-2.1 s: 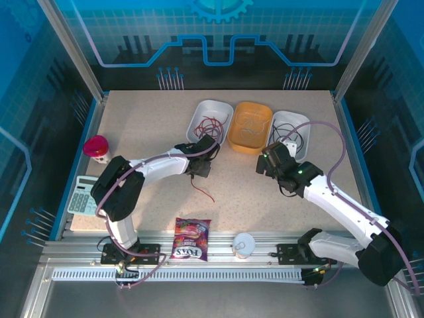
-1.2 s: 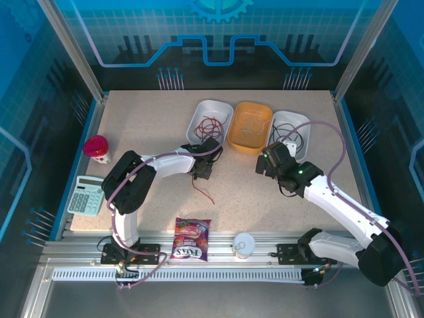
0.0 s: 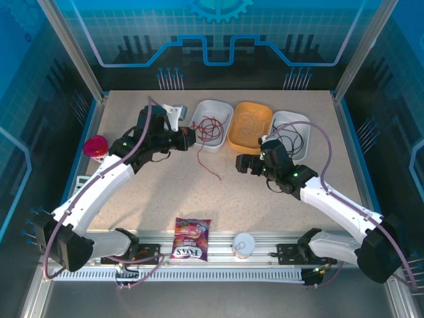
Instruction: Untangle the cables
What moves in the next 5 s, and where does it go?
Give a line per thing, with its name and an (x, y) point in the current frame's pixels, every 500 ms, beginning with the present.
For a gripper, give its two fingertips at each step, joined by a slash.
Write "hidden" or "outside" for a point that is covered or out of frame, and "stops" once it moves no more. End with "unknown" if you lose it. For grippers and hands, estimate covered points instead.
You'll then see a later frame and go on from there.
thin red cable: (203, 156) (200, 114) (204, 105) (208, 121) (211, 127) (212, 127) (213, 126) (214, 124) stops
robot's left gripper: (196, 135)/(196, 135) (199, 92)/(199, 92) (201, 88)/(202, 88) (210, 107)/(210, 107) (219, 121)/(219, 121) (223, 122)/(223, 122) (224, 114)/(224, 114) (227, 110)/(227, 109) (226, 107)/(229, 106) (218, 104)/(225, 102) (188, 102)/(209, 97)
robot's right gripper: (240, 159)/(263, 160) (251, 159)/(275, 161) (257, 160)/(282, 163) (262, 162)/(286, 166) (264, 162)/(289, 167) (265, 162)/(289, 167) (265, 162)/(290, 167) (264, 162)/(289, 167) (263, 162)/(288, 166) (264, 162)/(289, 166) (272, 162)/(298, 167)

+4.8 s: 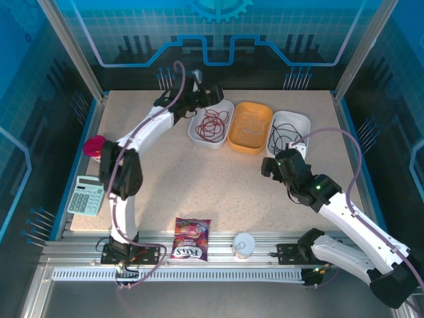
robot's left gripper: (200, 100)/(220, 94) (156, 126)/(180, 123) (131, 157)/(156, 155) (123, 158)/(146, 153) (135, 155)/(157, 154) (139, 143)/(161, 144) stops
robot's right gripper: (269, 162)/(295, 166) (279, 163)/(305, 168) (282, 161)/(309, 162) (286, 156)/(312, 158) (288, 159)/(314, 160) (287, 159)/(313, 160) (281, 160)/(305, 159) (276, 156)/(299, 154) (271, 146)/(293, 142) (276, 147)/(298, 145) (279, 146)/(302, 145)

